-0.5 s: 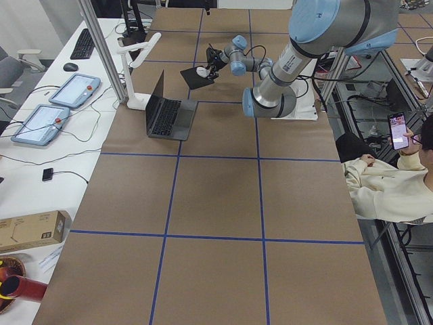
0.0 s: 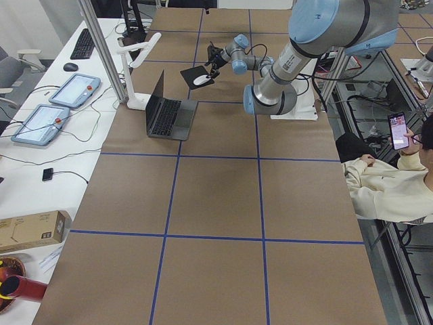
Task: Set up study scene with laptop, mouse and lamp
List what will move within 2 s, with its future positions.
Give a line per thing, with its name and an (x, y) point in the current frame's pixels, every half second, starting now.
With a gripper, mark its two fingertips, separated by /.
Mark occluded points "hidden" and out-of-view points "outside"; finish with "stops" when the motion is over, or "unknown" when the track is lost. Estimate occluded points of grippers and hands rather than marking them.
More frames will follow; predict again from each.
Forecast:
robot's left gripper: (206, 78)/(205, 67) (207, 73)/(207, 62) (212, 84)/(213, 73) (201, 98)/(203, 87) (179, 125)/(183, 112)

